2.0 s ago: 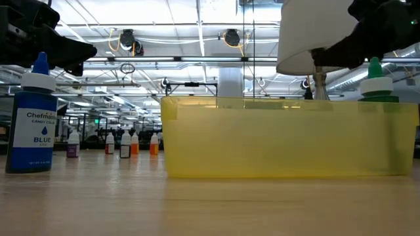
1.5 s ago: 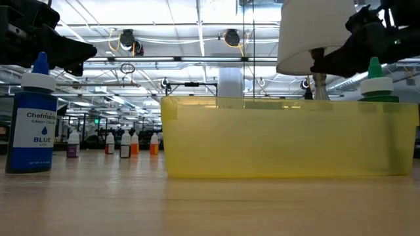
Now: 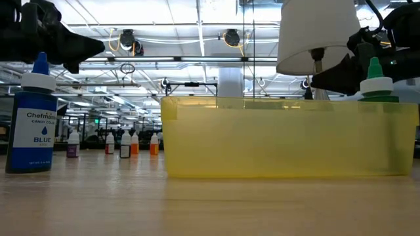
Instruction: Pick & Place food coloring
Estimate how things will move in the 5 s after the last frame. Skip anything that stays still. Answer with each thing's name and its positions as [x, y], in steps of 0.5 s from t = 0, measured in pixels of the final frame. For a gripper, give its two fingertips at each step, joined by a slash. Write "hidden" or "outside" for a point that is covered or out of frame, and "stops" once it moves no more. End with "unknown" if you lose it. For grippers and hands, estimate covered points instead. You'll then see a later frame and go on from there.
small purple food coloring bottle: [73, 144] [73, 144] [73, 144] [73, 144] [73, 144] [73, 144] [75, 144] [85, 137] [133, 90] [167, 56] hidden
robot's left gripper: [106, 46]/[105, 44] [109, 52]/[110, 46] [91, 105]/[93, 101] [80, 132]/[81, 133] [73, 146]/[75, 149] [73, 147]/[74, 149] [74, 148]/[75, 149] [83, 145]/[82, 146] [139, 72]/[139, 70] [188, 86]/[186, 85] [186, 138]/[184, 139]

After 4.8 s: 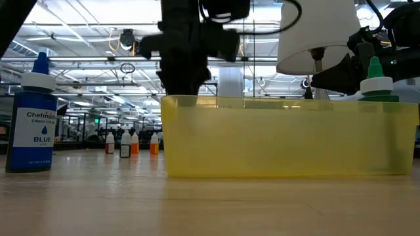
robot's left gripper: [188, 122]/[185, 122] [185, 149]/[182, 149] [187, 134]/[180, 133] [149, 92]/[147, 89] [128, 135]/[124, 137] [125, 151]/[121, 154] [128, 150]/[123, 154] [127, 151]/[122, 154] [128, 151]/[123, 154] [127, 152]/[124, 153] [133, 139]/[131, 139]

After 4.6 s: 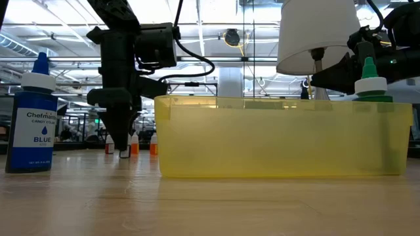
robot's left gripper: [127, 152]/[125, 153] [142, 124]/[141, 124] [209, 87]/[208, 86] [230, 129]/[228, 129] [231, 147]/[230, 148] [231, 148]/[229, 149] [230, 148]/[229, 149] [231, 148]/[230, 148] [237, 135]/[234, 136] [200, 96]/[197, 92] [141, 98]/[144, 98]

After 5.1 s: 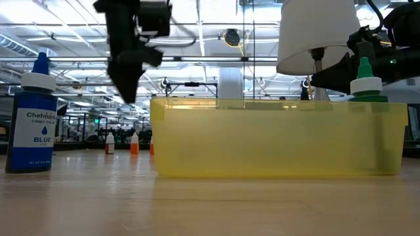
small red food coloring bottle: [110, 144] [110, 144] [110, 144] [110, 144] [110, 144] [110, 144] [110, 144] [110, 144] [110, 144] [134, 121] [165, 93]
robot's left gripper: [129, 107]/[133, 107] [108, 130]/[115, 132] [111, 141]/[118, 144] [110, 142]/[118, 144] [109, 142]/[116, 144] [105, 151]/[112, 154] [110, 146]/[116, 149] [108, 146]/[113, 149] [109, 146]/[112, 148] [111, 147]/[111, 147] [153, 87]/[153, 86]

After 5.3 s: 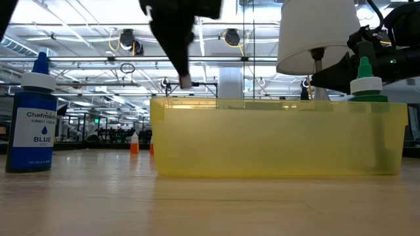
robot's left gripper: [189, 81]/[189, 80] [210, 137]/[208, 137] [208, 152]/[205, 153] [210, 112]/[206, 111] [195, 84]/[199, 86] [193, 120]/[196, 122] [195, 137]/[198, 139] [193, 143]/[196, 146] [195, 146]/[197, 149] stops

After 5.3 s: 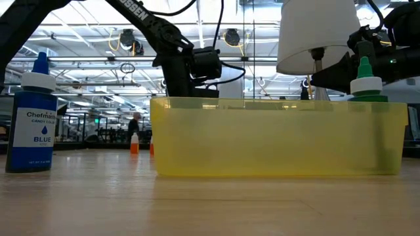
small red-orange food coloring bottle: hidden hidden [202, 91] [194, 131] [191, 147] stops
robot's left gripper: [197, 146]/[197, 147] [206, 84]/[207, 84] [209, 96]/[208, 96] [198, 146]/[196, 147] [194, 151]/[191, 151] [194, 126]/[191, 123] [162, 89]/[162, 93] [133, 130]/[140, 131] [131, 138]/[138, 140] [135, 141]/[142, 142] [134, 148]/[141, 151]

